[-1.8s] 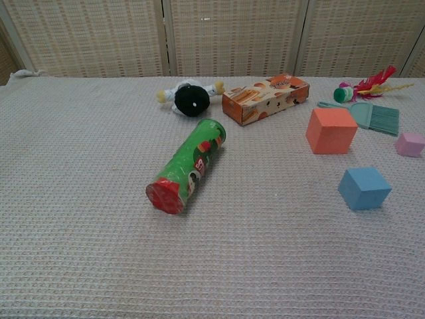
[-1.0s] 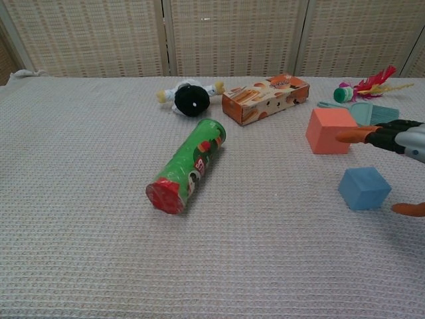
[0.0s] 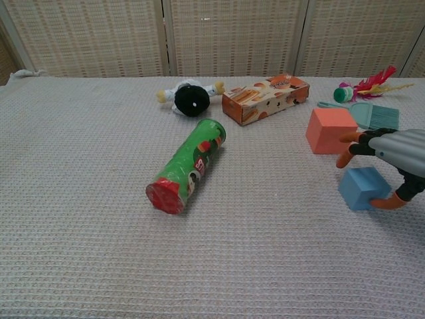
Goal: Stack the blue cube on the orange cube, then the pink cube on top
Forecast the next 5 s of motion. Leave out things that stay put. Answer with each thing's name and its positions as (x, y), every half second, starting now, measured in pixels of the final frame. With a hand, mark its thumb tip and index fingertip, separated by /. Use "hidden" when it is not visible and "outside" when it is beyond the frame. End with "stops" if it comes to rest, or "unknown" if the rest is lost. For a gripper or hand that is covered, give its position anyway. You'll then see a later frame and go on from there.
blue cube: (364, 188) (368, 183) (356, 130) (348, 99) (344, 102) (340, 105) stops
robot hand: (371, 202)/(339, 166) (371, 194)/(350, 169) (361, 140)/(338, 118) (353, 109)/(332, 88) (347, 111)/(332, 91) (343, 114)/(330, 93) (346, 116)/(331, 94) (365, 108)/(345, 71) (424, 133)/(405, 96) (421, 152)/(414, 134) (406, 153)/(404, 136)

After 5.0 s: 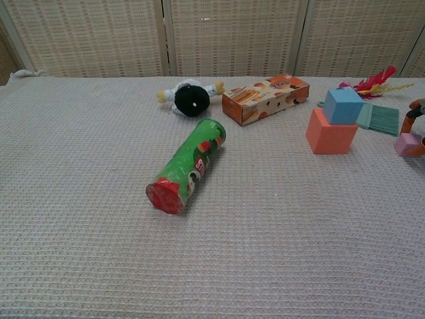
pink cube: (408, 145) (407, 127) (399, 98) (370, 81) (353, 79) (350, 83) (349, 87) (352, 87) (354, 87) (352, 88) (350, 88)
robot hand: (406, 153)/(404, 136) (402, 134)/(403, 118) (396, 104)/(394, 87) (368, 86)/(364, 70) (351, 85)/(346, 69) (347, 89)/(343, 72) (346, 93)/(342, 76) (349, 94)/(345, 77) (352, 94)/(348, 77) (349, 94)/(345, 78) (346, 95)/(341, 79)

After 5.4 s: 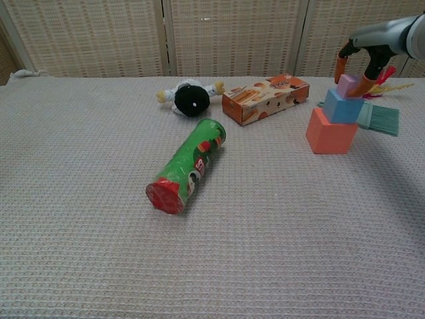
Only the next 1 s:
robot hand: (347, 96)/(337, 82) (357, 87)/(338, 55) (412, 78)/(401, 39)

